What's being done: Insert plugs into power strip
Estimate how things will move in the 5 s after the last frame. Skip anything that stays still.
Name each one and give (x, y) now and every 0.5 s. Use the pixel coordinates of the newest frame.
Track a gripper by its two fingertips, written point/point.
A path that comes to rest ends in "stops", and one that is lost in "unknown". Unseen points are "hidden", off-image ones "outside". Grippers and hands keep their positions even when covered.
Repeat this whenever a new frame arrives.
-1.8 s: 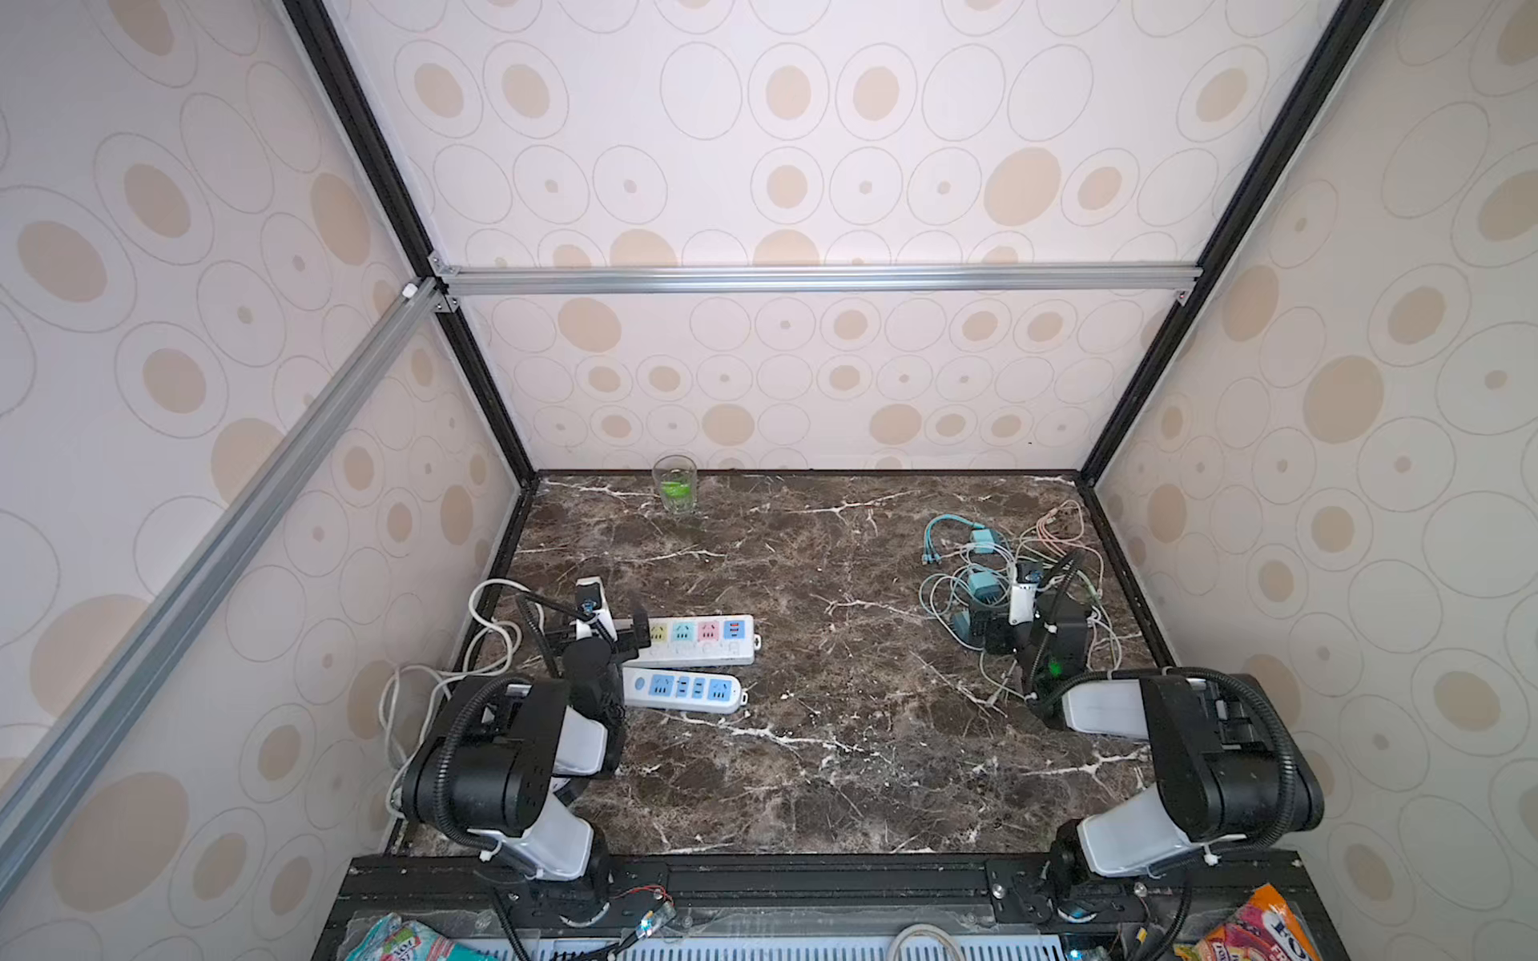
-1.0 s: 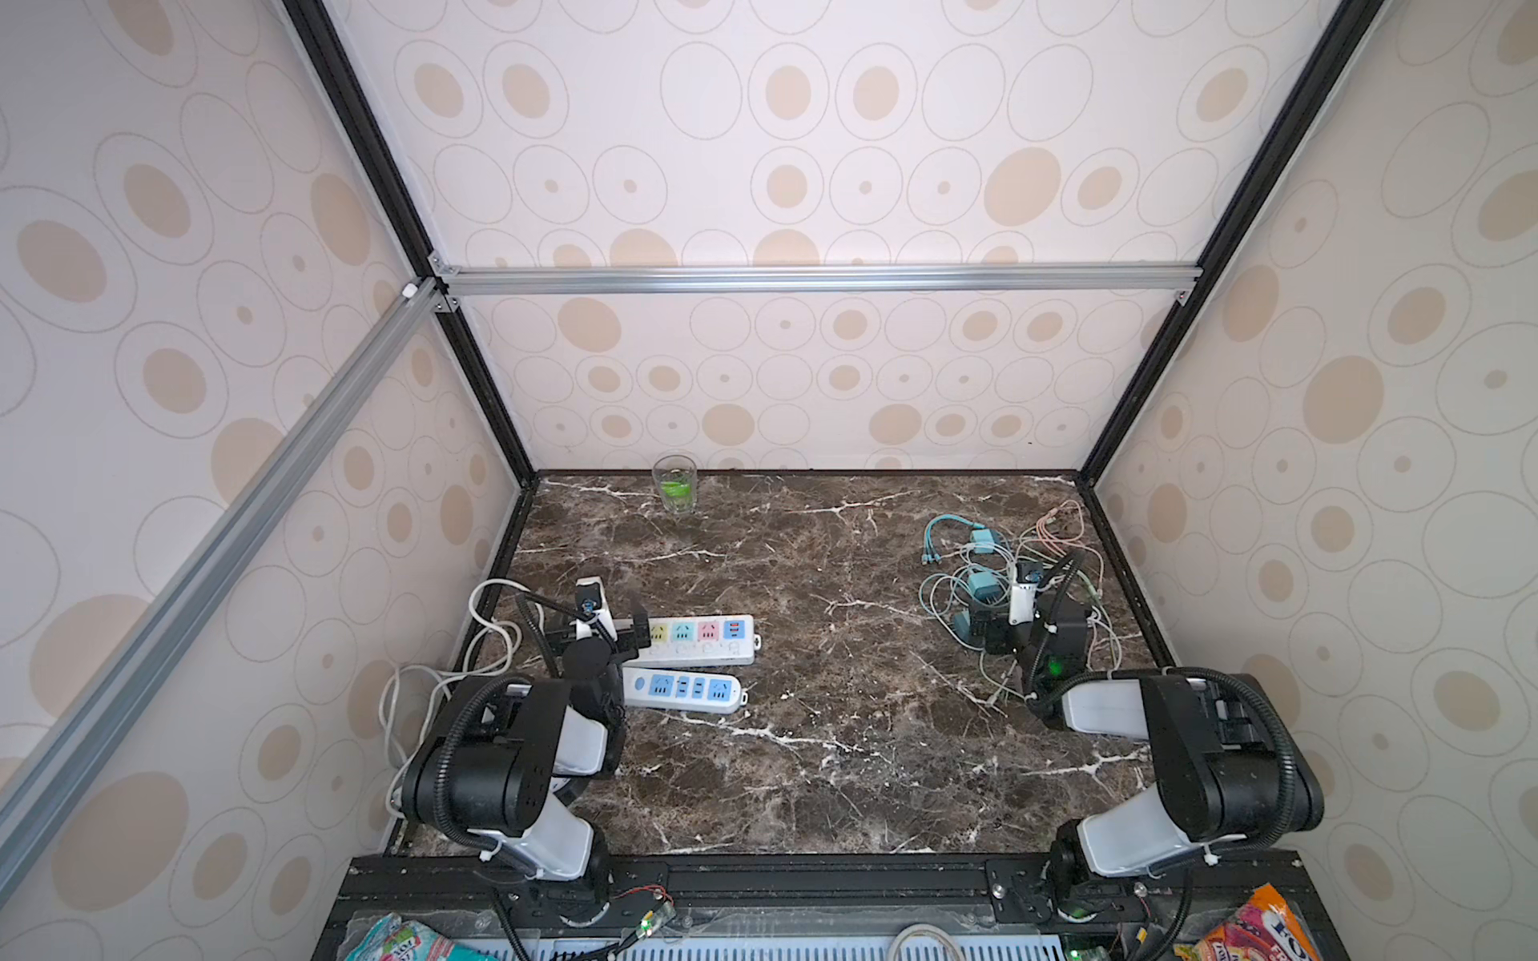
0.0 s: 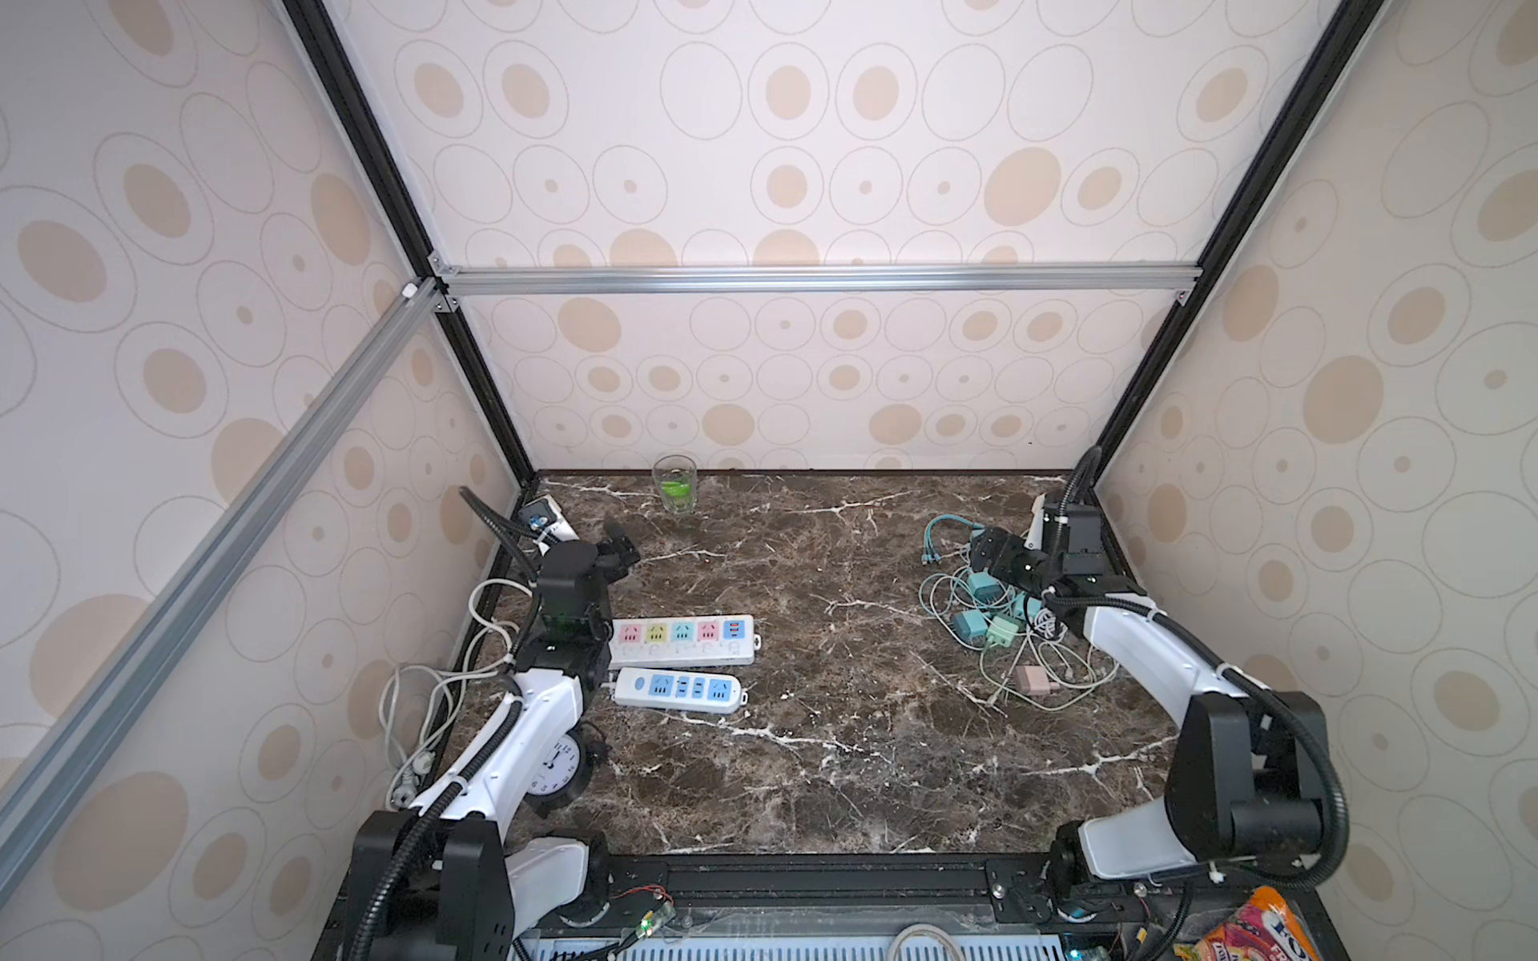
long white power strip with coloured sockets: (661, 641) (661, 641) (661, 641) (661, 641) (666, 641) (679, 641) (734, 643) (792, 644) (807, 644) stops
pink plug with cable: (1033, 680) hidden hidden hidden hidden hidden hidden hidden hidden (884, 592) (876, 587)
left gripper: (613, 526)/(637, 555) (619, 560)/(643, 573) (626, 595)/(650, 592) (627, 610)/(653, 600) (620, 607)/(649, 596) (615, 617)/(644, 598) (655, 628)/(683, 601) (713, 625)/(743, 598) (785, 613)/(812, 591) (843, 607)/(861, 589) (840, 612)/(858, 590)
right gripper: (973, 555)/(992, 529) (991, 597)/(1010, 576) (1008, 640)/(1028, 623) (1029, 661)/(1046, 645) (1035, 647)/(1049, 630) (1014, 630)/(1027, 613) (988, 614)/(1000, 597) (949, 602)/(959, 586) (909, 600)/(918, 584) (886, 601)/(894, 584) (880, 595)/(887, 577)

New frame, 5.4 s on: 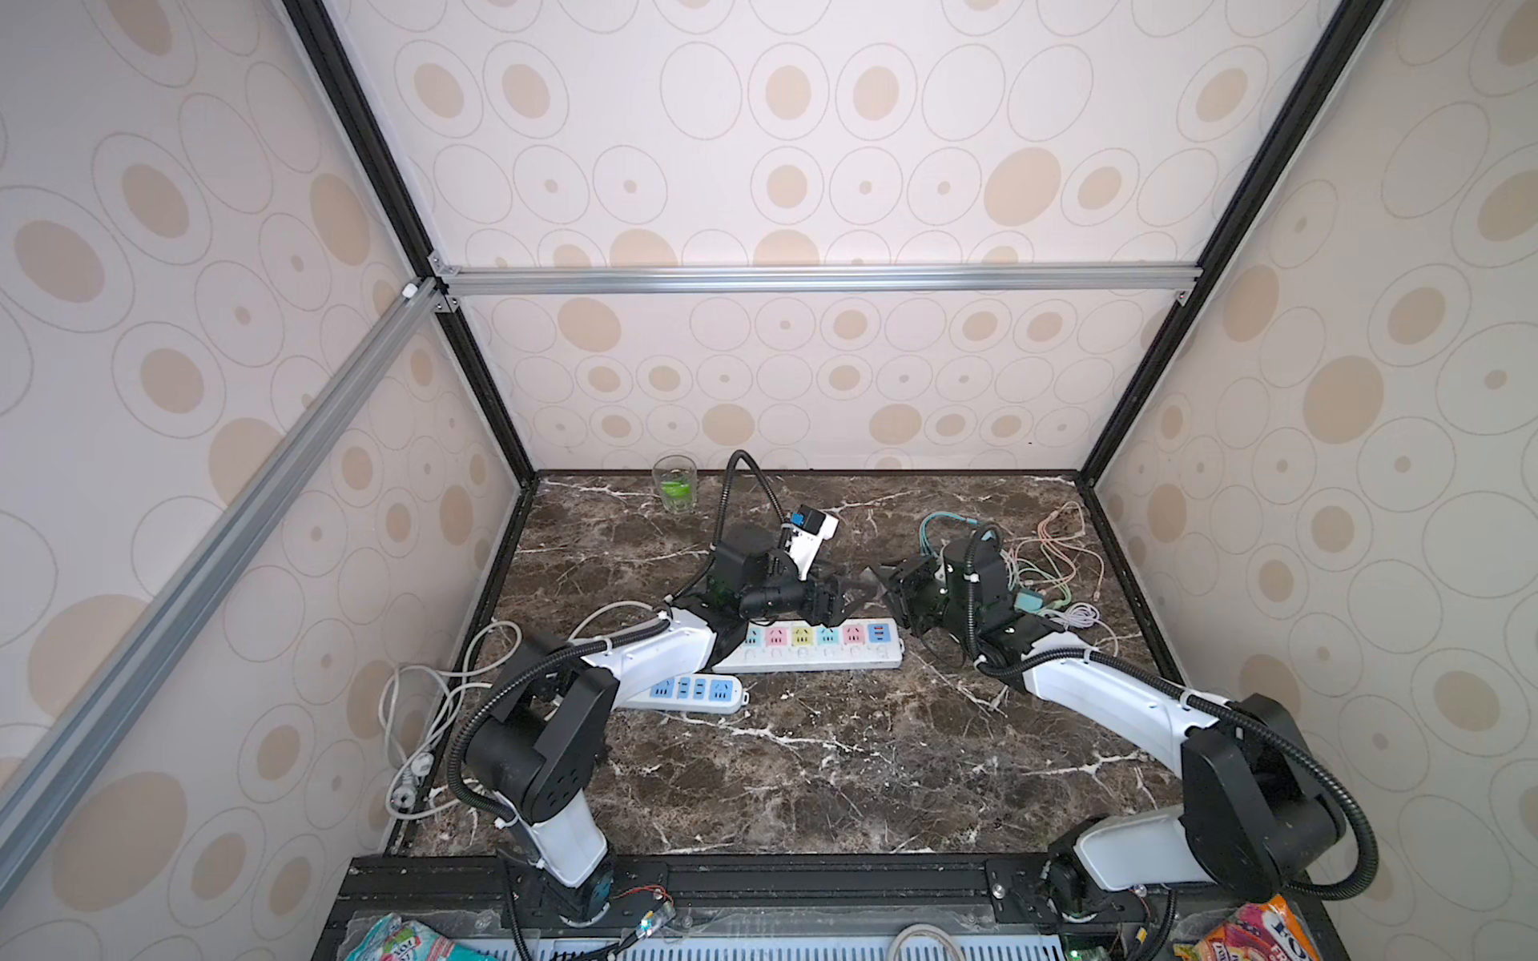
pink plug with cable: (870, 584) (865, 579) (860, 572) (852, 550) (841, 517) (827, 480) (817, 444) (735, 400) (727, 400) (727, 403) (715, 413)
left gripper: (839, 615)/(856, 591) (839, 612)/(856, 588) (844, 597)/(858, 576) (846, 569)/(857, 553) (840, 535)/(851, 524) (824, 497)/(839, 490) (812, 464)/(829, 456) (731, 417)/(752, 412) (722, 417)/(744, 412) (722, 419)/(744, 415) (711, 430)/(732, 425)
right gripper: (875, 591)/(882, 572) (870, 588)/(875, 568) (866, 582)/(869, 561) (900, 567)/(912, 543) (949, 558)/(970, 530) (961, 596)/(966, 562) (976, 601)/(983, 577) (1026, 567)/(1038, 542) (982, 535)/(1001, 513) (924, 529)/(929, 495) (910, 518)/(904, 485)

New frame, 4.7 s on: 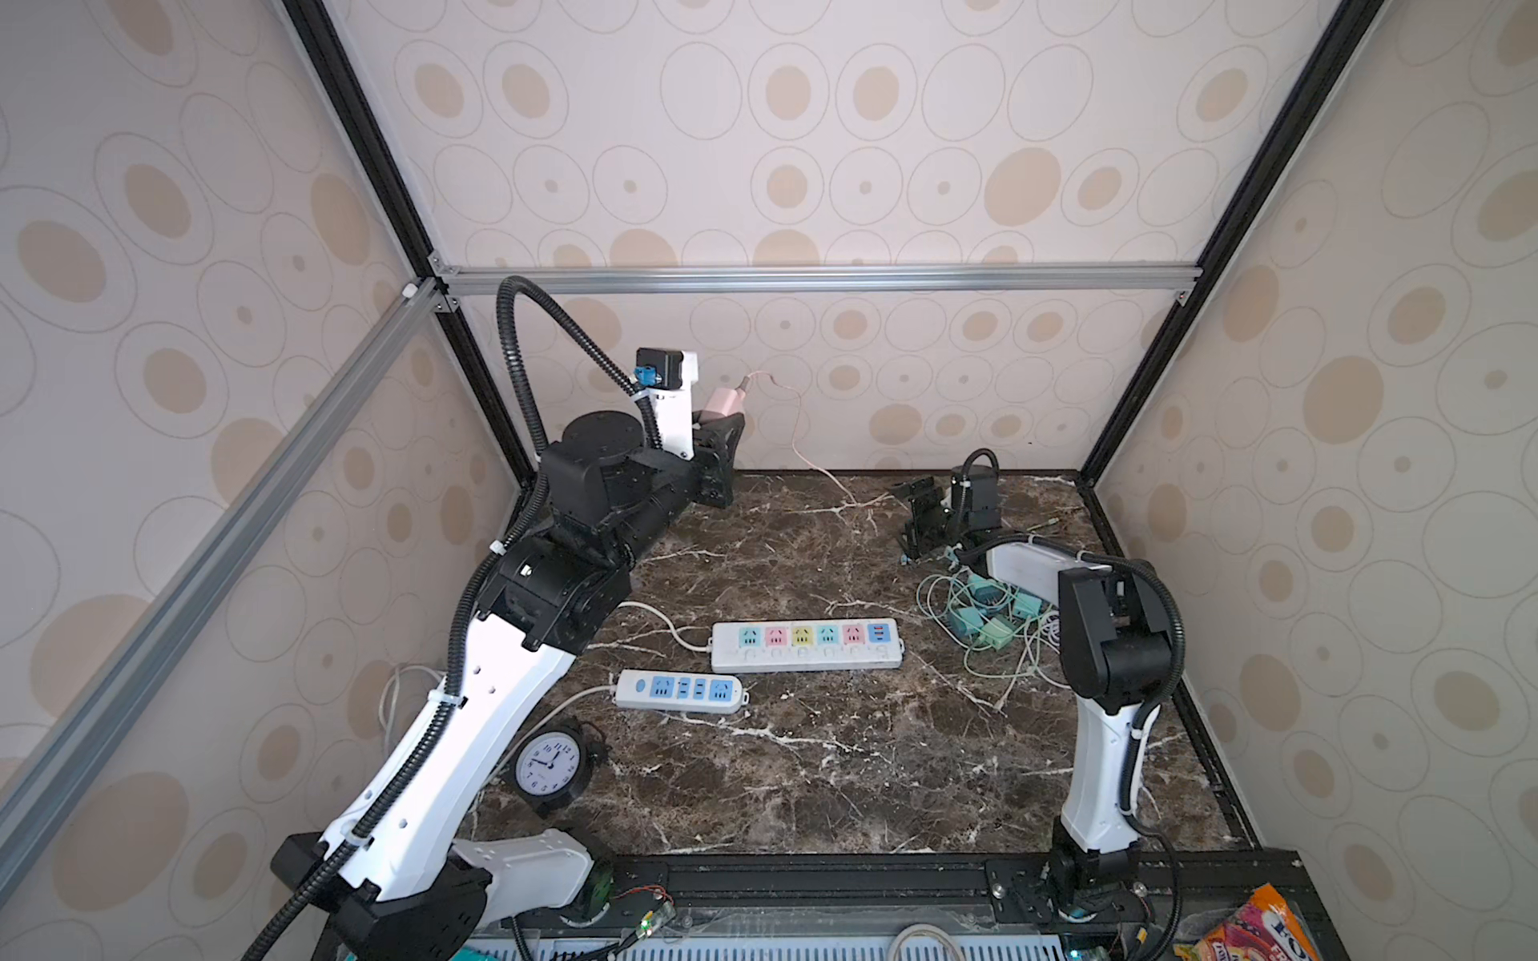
pink plug with cable: (726, 404) (709, 419) (705, 434) (726, 516) (717, 518) (732, 518) (756, 523) (779, 528) (791, 538) stops
left gripper: (721, 420)/(743, 416) (704, 436)/(725, 431) (700, 449)/(722, 444) (719, 529)/(739, 526) (712, 530)/(729, 528) (727, 528)/(744, 530) (751, 530)/(766, 537) (774, 533)/(789, 544) (782, 537)/(799, 553) stops
right gripper: (906, 533)/(899, 490) (913, 508)/(907, 482) (930, 414)/(927, 399) (873, 398)/(869, 384) (827, 411)/(822, 396) (821, 454)/(820, 439) (822, 505)/(828, 490) (824, 557)/(835, 540) (818, 565)/(827, 550) (806, 557)/(813, 542) (801, 557)/(808, 542)

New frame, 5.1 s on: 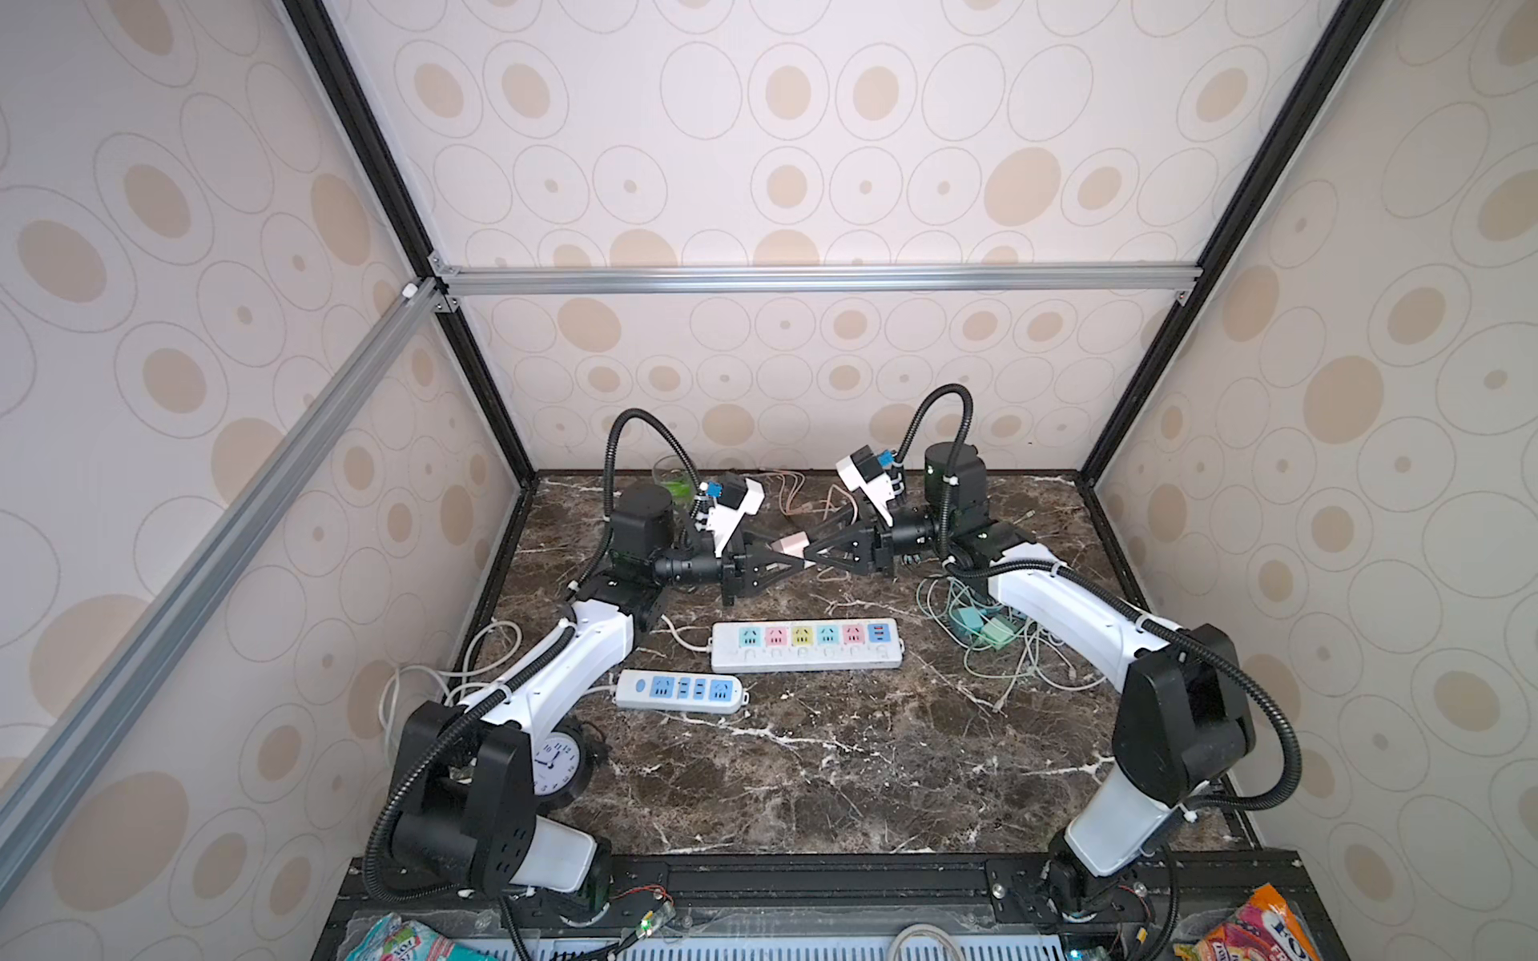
pink plug with cable: (791, 545) (791, 548) (786, 557) (788, 557) (783, 560) (762, 581) (752, 627) stops
left gripper: (783, 543)/(800, 562) (783, 545)/(800, 565) (769, 553)/(779, 577) (771, 553)/(783, 574) (763, 551)/(773, 574) (718, 553)/(722, 583) (679, 593)/(687, 620) (675, 591)/(685, 620) (680, 598)/(690, 627) stops
right gripper: (800, 557)/(807, 543) (798, 560)/(805, 543) (793, 565)/(798, 548) (791, 567)/(798, 550) (786, 569)/(793, 553) (763, 591)/(771, 574) (750, 637)/(762, 622) stops

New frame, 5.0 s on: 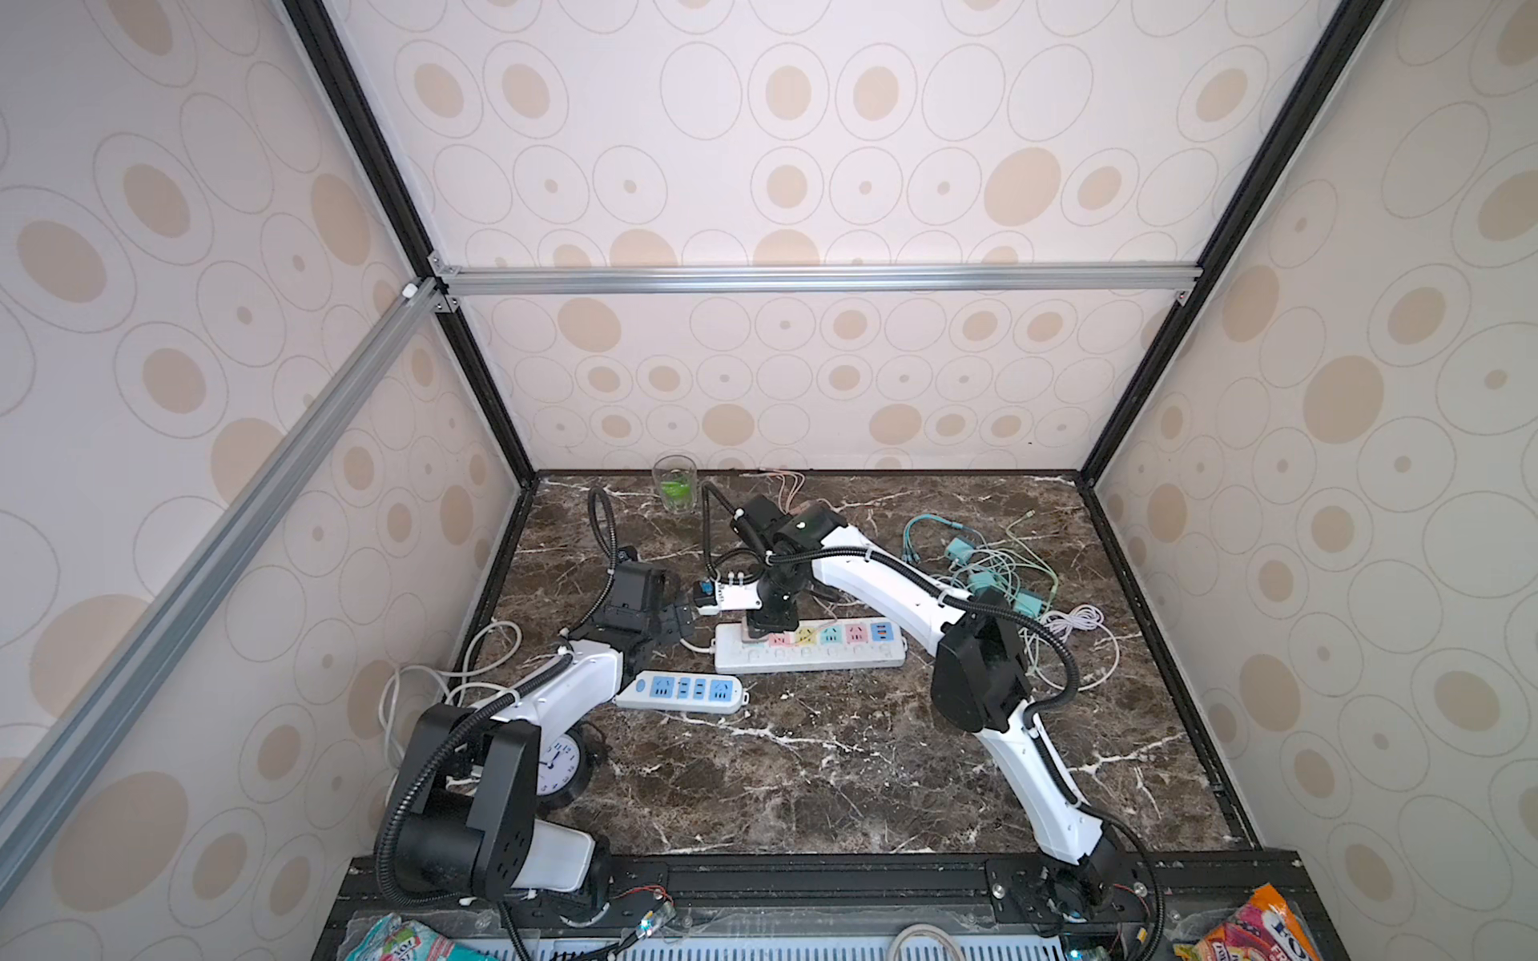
left gripper: (685, 603)/(692, 632) (685, 603)/(692, 632) (685, 603)/(692, 632) (708, 597)/(720, 616) (787, 599)/(806, 599) (846, 631)/(860, 632) (828, 632)/(843, 635) (796, 612)/(812, 614) (754, 585)/(773, 582) (722, 595)/(741, 589) (714, 576)/(733, 569)
right gripper: (750, 637)/(762, 622) (747, 644)/(762, 629) (765, 660)/(777, 636) (825, 641)/(835, 609) (920, 590)/(926, 555) (954, 574)/(971, 545) (954, 574)/(971, 545) (953, 573)/(970, 544) (951, 569)/(968, 540) (948, 567)/(966, 539) (969, 571)/(986, 543)

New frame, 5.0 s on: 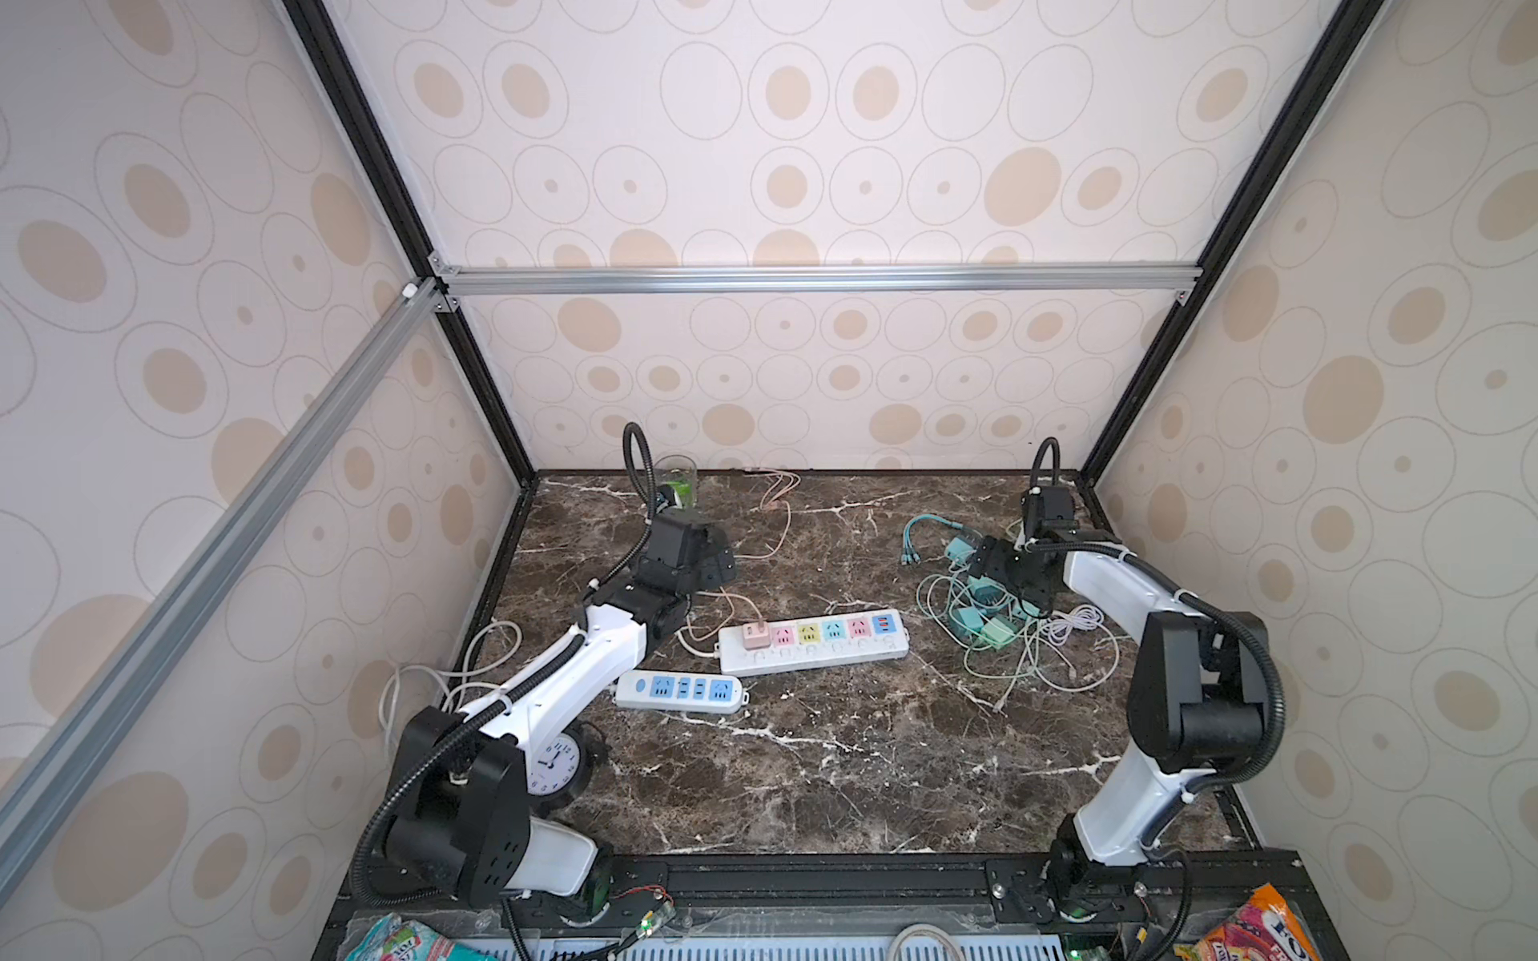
light green plug with cable: (995, 632) (995, 632) (995, 632) hidden hidden hidden (883, 599) (857, 616) (853, 628) stops
left gripper: (714, 574)/(733, 567) (762, 562)/(764, 601) (767, 565)/(767, 603) (765, 562)/(765, 601) (764, 560)/(764, 598) (775, 567)/(774, 610) (806, 593)/(803, 631) (830, 613)/(844, 645) (844, 616)/(849, 642) stops
right gripper: (971, 572)/(988, 543) (976, 603)/(990, 572) (988, 632)/(1000, 603) (973, 641)/(986, 617) (959, 651)/(973, 632) (939, 634)/(946, 613) (893, 615)/(898, 599) (868, 627)/(875, 615) stops

